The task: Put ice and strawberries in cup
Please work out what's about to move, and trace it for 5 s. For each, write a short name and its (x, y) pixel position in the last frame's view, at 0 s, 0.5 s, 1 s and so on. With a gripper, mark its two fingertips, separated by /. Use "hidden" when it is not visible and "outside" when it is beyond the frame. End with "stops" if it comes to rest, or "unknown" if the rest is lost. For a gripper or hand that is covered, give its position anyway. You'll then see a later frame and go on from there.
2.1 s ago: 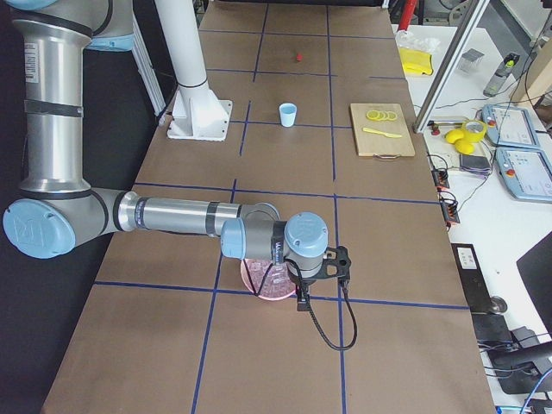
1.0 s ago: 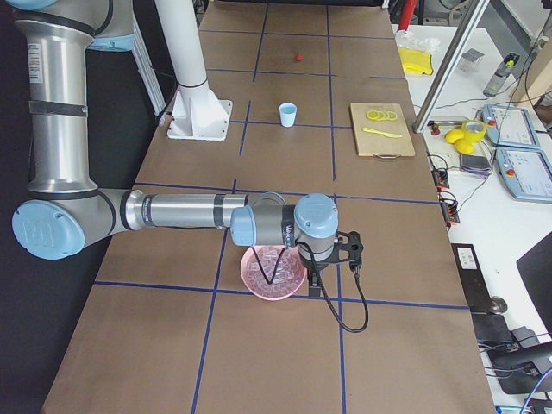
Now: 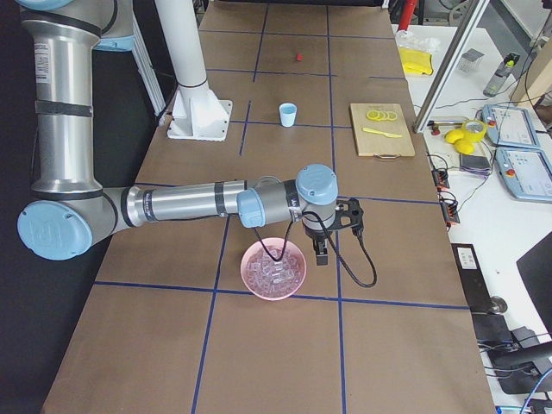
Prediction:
robot's right gripper: (316, 229)/(320, 258) (302, 234)/(308, 260) (293, 236)/(299, 258) (287, 241)/(292, 261) (282, 247)/(287, 262) (280, 252)/(284, 267) (279, 256)/(282, 271) stops

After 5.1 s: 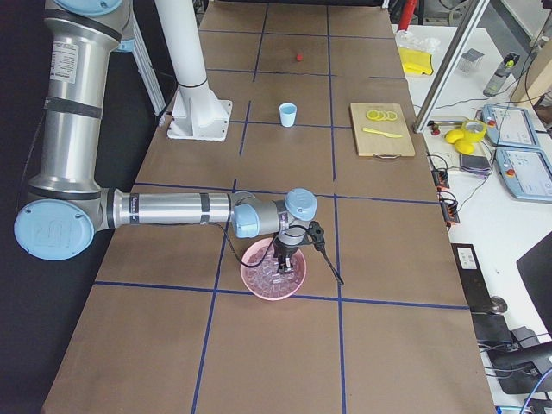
clear ice cube: (285, 272) (286, 267) (287, 259) (302, 219) (317, 178) (315, 148) (304, 124) (293, 103) hidden hidden hidden
robot's right gripper: (276, 257)/(280, 271) (276, 258)/(279, 270) (280, 253)/(282, 259) (289, 223)/(291, 229) (312, 182)/(314, 187) (311, 136)/(312, 140) (298, 109)/(298, 113) (293, 99)/(293, 103) (288, 102)/(288, 105) stops

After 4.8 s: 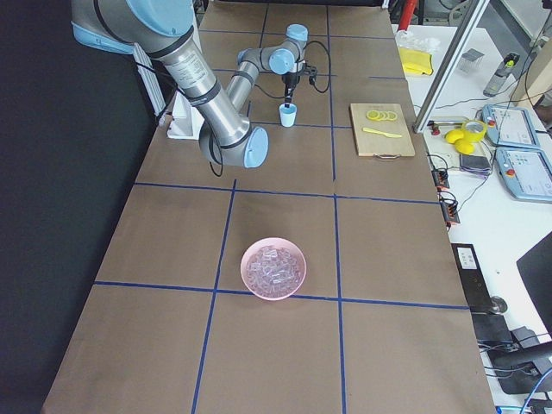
robot's right gripper: (287, 104)/(287, 107) (288, 100)/(287, 109) (298, 93)/(297, 108) (299, 106)/(299, 123) (293, 135)/(296, 152) (288, 173)/(293, 195) (284, 220)/(287, 245) (281, 249)/(281, 276) (279, 257)/(278, 283) stops

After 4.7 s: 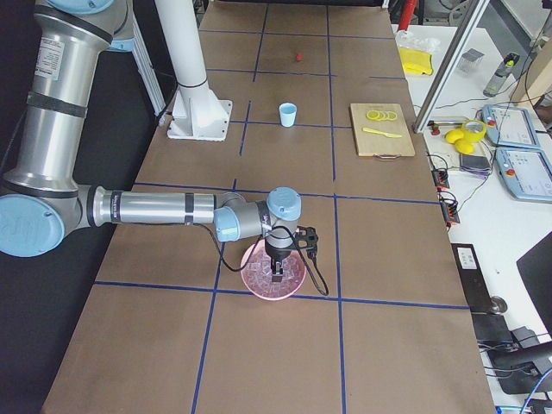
clear ice cube: (276, 287) (276, 287) (276, 287) (276, 287) (276, 287) (276, 287) (276, 287) (276, 287) (280, 279) (295, 250) (309, 222)
robot's right gripper: (275, 259)/(276, 279) (278, 261)/(278, 281) (277, 263)/(277, 283) (276, 266)/(276, 285) (275, 268)/(276, 286) (275, 268)/(275, 286) (275, 269)/(275, 286) (274, 271)/(274, 287) (273, 274)/(274, 286) (279, 269)/(280, 276) (292, 247)/(293, 254)

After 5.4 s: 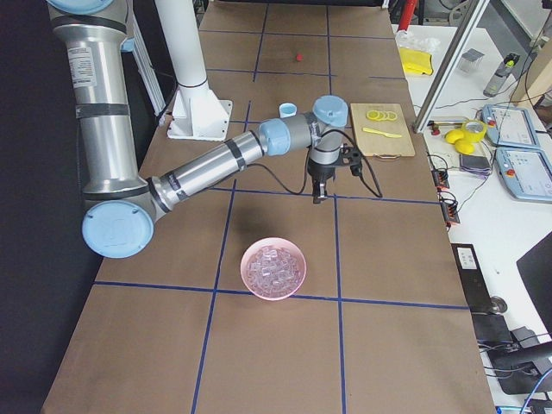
clear ice cube: (320, 201) (312, 157) (303, 123) (291, 111) (284, 105) (284, 107) hidden hidden hidden hidden hidden
robot's right gripper: (315, 199)/(316, 204) (311, 138)/(311, 143) (293, 105)/(293, 108) (286, 99)/(286, 102) (284, 103)/(283, 106) (284, 102)/(284, 107) (289, 92)/(288, 106) (293, 104)/(292, 120) (292, 133)/(293, 151) (286, 184)/(290, 205) (273, 232)/(278, 256)

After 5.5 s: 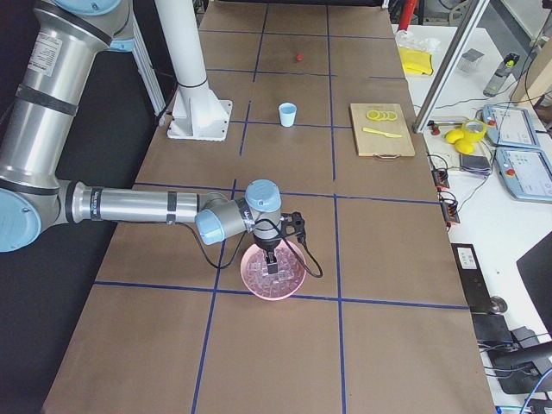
clear ice cube: (267, 284) (267, 284) (267, 284) (267, 284) (267, 282) (268, 280) (270, 275) (275, 257) (284, 214) (295, 152) (302, 113)
robot's right gripper: (268, 246)/(273, 270) (264, 257)/(267, 278) (264, 261)/(266, 280) (262, 264)/(265, 282) (263, 264)/(265, 280) (263, 265)/(266, 279) (266, 266)/(266, 273) (275, 243)/(276, 249) (309, 187)/(310, 193) (312, 131)/(312, 135) (296, 103)/(296, 106)

